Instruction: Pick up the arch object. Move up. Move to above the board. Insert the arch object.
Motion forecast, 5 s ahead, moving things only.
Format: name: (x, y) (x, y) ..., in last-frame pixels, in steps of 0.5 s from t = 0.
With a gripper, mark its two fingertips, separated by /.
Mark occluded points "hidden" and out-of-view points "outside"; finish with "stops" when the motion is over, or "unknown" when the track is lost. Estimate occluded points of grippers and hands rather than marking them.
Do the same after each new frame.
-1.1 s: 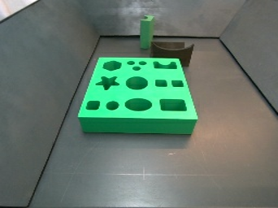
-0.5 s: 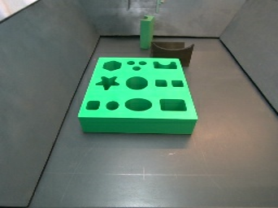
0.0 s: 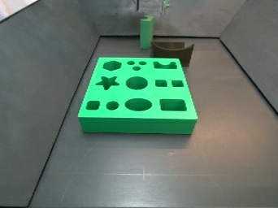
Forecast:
green arch block: (147, 32) (147, 32) (147, 32) (148, 32) (148, 32) (148, 23) (144, 11) (141, 1) hidden hidden hidden
gripper: (163, 15)/(140, 12) (162, 24)/(140, 21) (161, 30)/(140, 27) (156, 30)/(146, 28) (156, 29)/(147, 28) (157, 20)/(147, 18) (154, 2)/(144, 1) outside outside outside outside

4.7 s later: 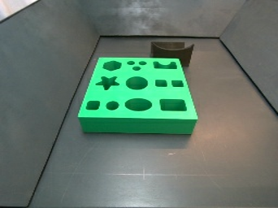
green arch block: hidden hidden (132, 0) (137, 4) (143, 8) (150, 17) (159, 27) (167, 37) (167, 42) (170, 45) (169, 46)
gripper: outside outside outside outside outside (172, 10)/(154, 6) (175, 26)/(162, 20) (176, 36)/(167, 30) (172, 43)/(168, 36) (171, 44)/(170, 38) (174, 47)/(173, 40)

